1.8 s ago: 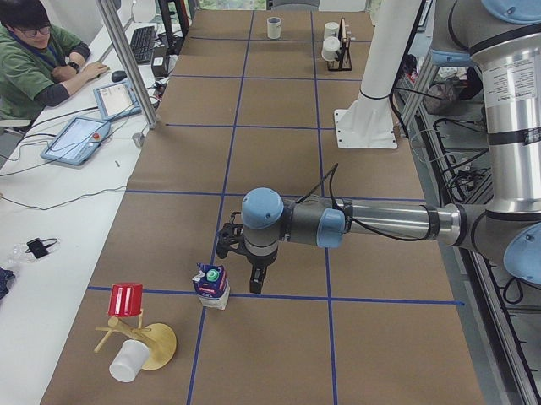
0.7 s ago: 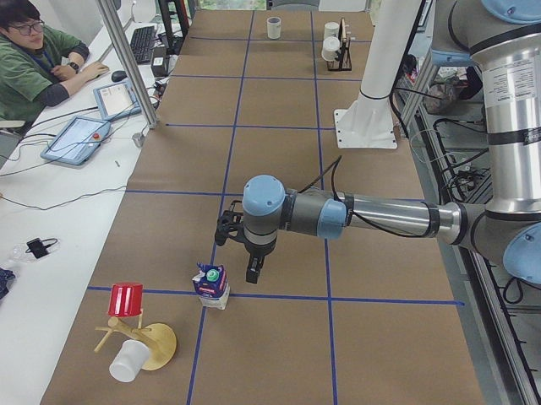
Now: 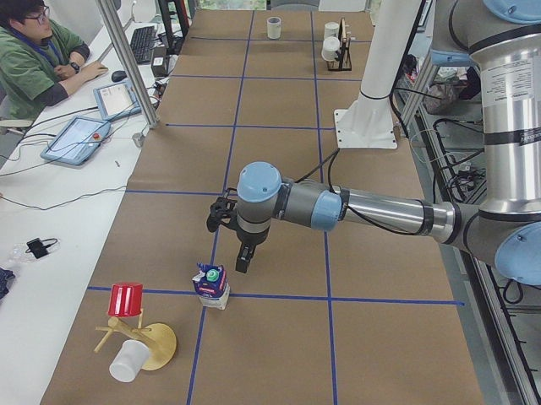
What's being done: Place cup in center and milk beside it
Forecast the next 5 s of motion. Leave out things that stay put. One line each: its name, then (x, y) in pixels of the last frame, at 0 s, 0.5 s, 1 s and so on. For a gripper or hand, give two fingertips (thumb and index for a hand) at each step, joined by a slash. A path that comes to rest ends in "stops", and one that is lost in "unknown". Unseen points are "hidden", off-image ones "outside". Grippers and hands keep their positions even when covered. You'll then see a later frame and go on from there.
white mug: (274, 28) (274, 28) (274, 28) (274, 28) (274, 28) (273, 28) (263, 27) (252, 25) (247, 32) (249, 54) (251, 76)
left gripper: (241, 272)/(243, 265) (232, 266)/(235, 260) (223, 260)/(227, 254) (214, 255)/(218, 249) (213, 253)/(217, 247) (211, 251)/(216, 246) (212, 252)/(216, 246) stops
right gripper: outside outside outside (272, 17)/(272, 13) (275, 21)/(275, 18) (276, 25)/(276, 22) (265, 24)/(266, 21) (255, 23)/(255, 19) (248, 30)/(249, 26) (248, 51)/(249, 48) (248, 73)/(249, 69)

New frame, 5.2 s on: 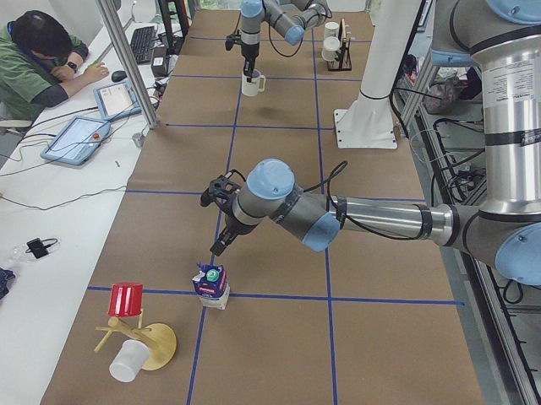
white mug: (252, 84) (262, 97) (272, 110) (276, 117) (274, 119) stops
left gripper: (215, 255)/(219, 249) (215, 256)/(219, 250) (215, 256)/(220, 250) (216, 257)/(220, 251) (217, 258)/(221, 252) (218, 259)/(222, 253) (220, 261)/(224, 255) (224, 266)/(228, 259) (228, 270)/(232, 263) (199, 279)/(205, 273) (182, 287)/(189, 280)
right gripper: (249, 81)/(249, 77) (257, 95)/(259, 91) (266, 109)/(269, 105) (265, 111)/(267, 107) (254, 103)/(256, 99) (243, 96)/(244, 91) outside outside outside outside outside
hand with wristwatch on the left: (53, 70)/(52, 76) (54, 70)/(52, 76) (54, 69)/(52, 75) (63, 68)/(63, 73) (79, 65)/(82, 69) (96, 63)/(102, 66) (103, 61)/(110, 63) (103, 59)/(110, 60) stops

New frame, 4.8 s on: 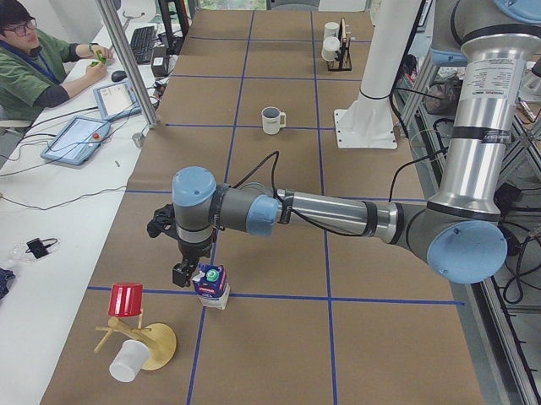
blue and white milk carton: (212, 287) (212, 287) (212, 287) (212, 287) (212, 287) (212, 287) (216, 266) (222, 227) (236, 189) (254, 150) (265, 128)
left gripper: (179, 285)/(186, 278) (186, 290)/(192, 281) (192, 295)/(198, 284) (198, 297)/(203, 285) (201, 293)/(206, 281) (203, 288)/(210, 276) (209, 265)/(216, 254) (218, 226)/(224, 216) (234, 185)/(238, 176) (254, 142)/(255, 134) (266, 118)/(266, 111)

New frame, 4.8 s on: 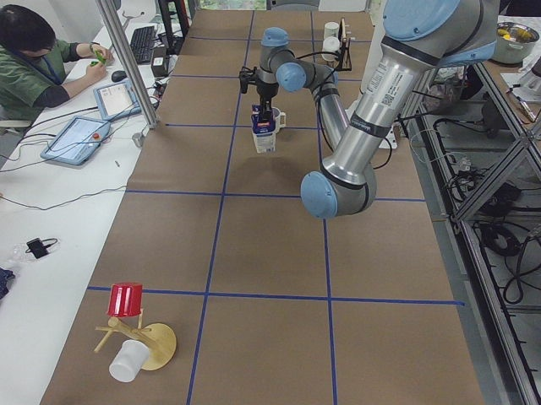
left gripper: (265, 119)/(265, 111) (267, 117)/(267, 110) (270, 116)/(270, 109) (272, 114)/(272, 107) (270, 114)/(271, 107) (256, 121)/(258, 115) (238, 175)/(235, 169) (225, 233)/(219, 228) (246, 269)/(245, 263) (254, 286)/(256, 279) (253, 286)/(254, 279)

